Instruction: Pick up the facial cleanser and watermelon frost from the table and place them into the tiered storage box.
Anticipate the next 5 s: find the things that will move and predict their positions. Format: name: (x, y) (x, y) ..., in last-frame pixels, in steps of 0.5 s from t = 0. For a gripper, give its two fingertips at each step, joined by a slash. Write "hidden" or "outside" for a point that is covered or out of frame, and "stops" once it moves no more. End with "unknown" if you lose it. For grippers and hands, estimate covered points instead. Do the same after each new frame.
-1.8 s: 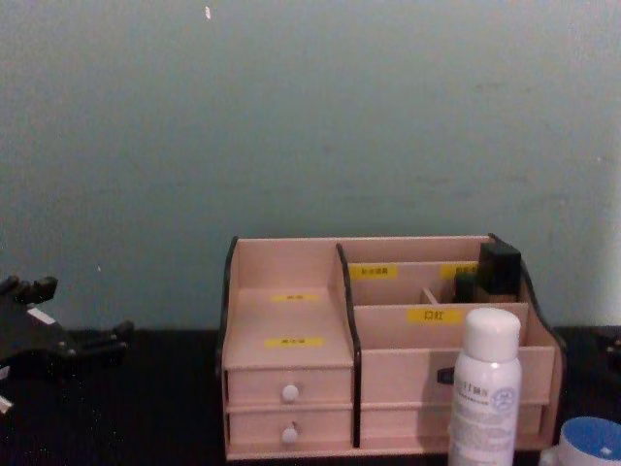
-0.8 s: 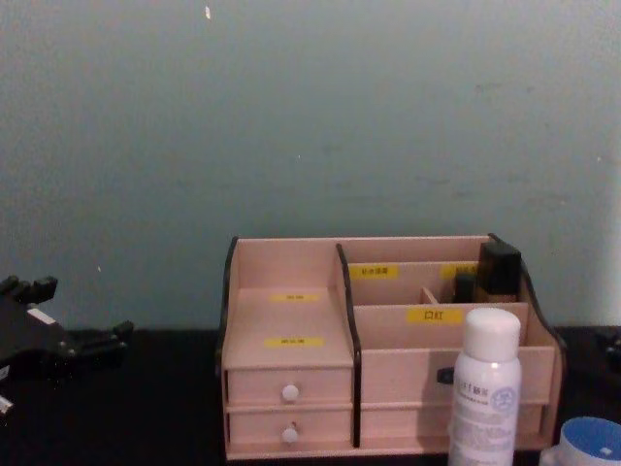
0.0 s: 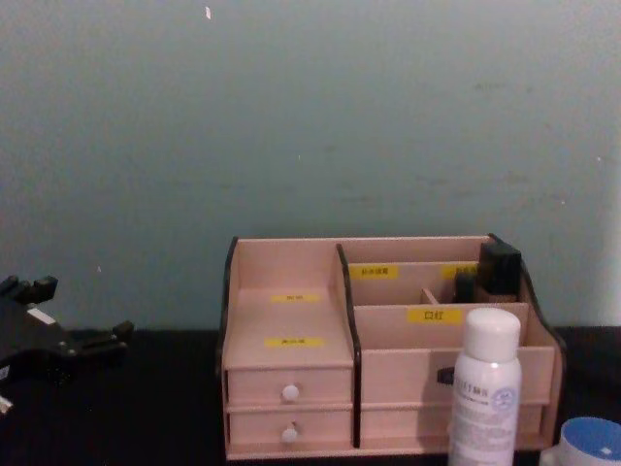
robot's right gripper: outside (615, 385)/outside (551, 416)/(614, 356) (507, 430)/(565, 375) (481, 425)/(540, 374) (466, 416)/(525, 370) (456, 416)/(514, 372) (446, 416)/(504, 373) (447, 415)/(505, 372) (454, 407)/(496, 377) (457, 405)/(492, 379)

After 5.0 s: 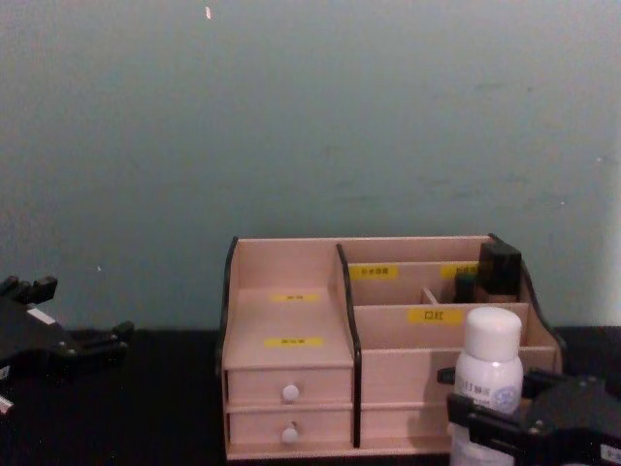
white spray bottle: (487, 417) (485, 386) (471, 294) (456, 216) (439, 199) (423, 206) (410, 214) (406, 226) (406, 236) (407, 246) (407, 256)
robot's right gripper: (457, 405)/(492, 379) (456, 379)/(491, 353) (443, 272)/(478, 255) (427, 203)/(463, 188) (411, 192)/(448, 179) (395, 201)/(430, 188) (385, 207)/(419, 195) (382, 219)/(416, 208) (380, 231)/(413, 221) (382, 248)/(415, 237) (383, 254)/(416, 244)

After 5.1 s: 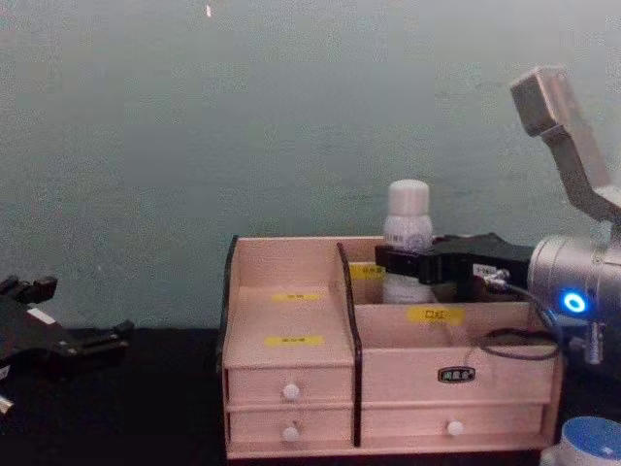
white spray bottle: (408, 258) (406, 265) (404, 271) stops
robot's right gripper: (383, 254)/(417, 244) (378, 256)/(422, 242) (373, 258)/(428, 240) (398, 227)/(456, 210) (473, 244)/(531, 220) (576, 330)/outside (615, 415)/outside (611, 448)/outside (602, 462)/outside outside outside

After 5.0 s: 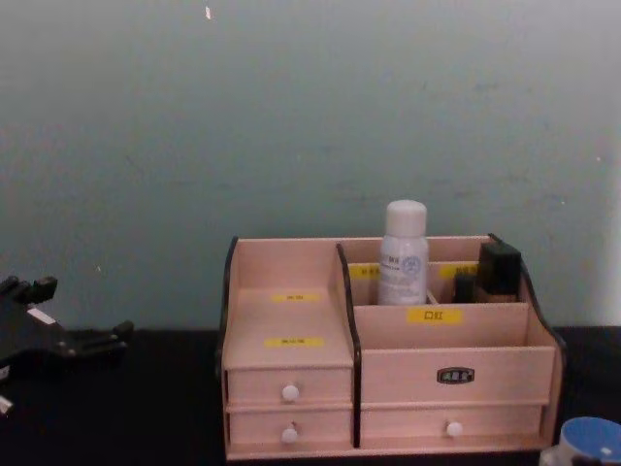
frosted jar with blue lid: (588, 464) (588, 464) (588, 464) (588, 464) (589, 463) (590, 463) (586, 460) (545, 440) (478, 399) (406, 359) (351, 335)
robot's right gripper: outside outside outside outside outside outside (591, 464)/outside (559, 446)/(596, 418) (481, 392)/(515, 363) (408, 357)/(441, 326) (350, 334)/(384, 303)

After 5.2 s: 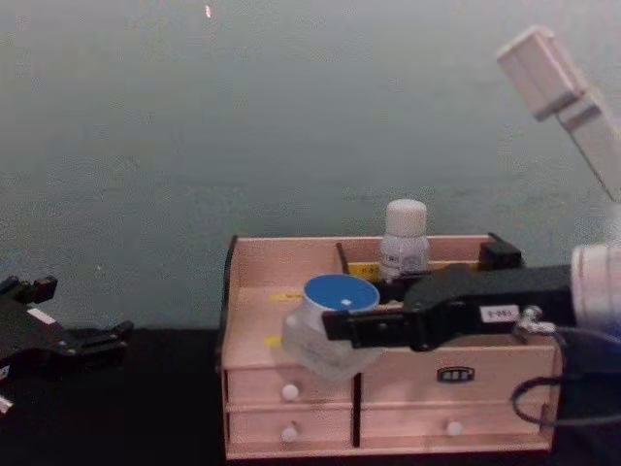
frosted jar with blue lid: (333, 327) (307, 309) (301, 296) (295, 302) (293, 304) (291, 305) (289, 309) stops
robot's right gripper: (332, 325)/(366, 295) (303, 300)/(338, 274) (293, 286)/(328, 264) (287, 294)/(321, 274) (284, 296)/(318, 278) (284, 297)/(318, 278) (278, 303)/(327, 276) (278, 302)/(327, 274) (276, 270)/(326, 244) (356, 219)/(406, 192) (562, 148)/outside

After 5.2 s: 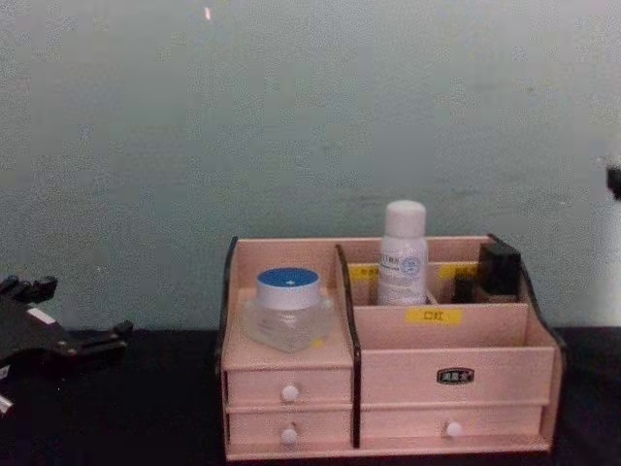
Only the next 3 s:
robot's right gripper: (616, 178)/outside outside outside outside stops

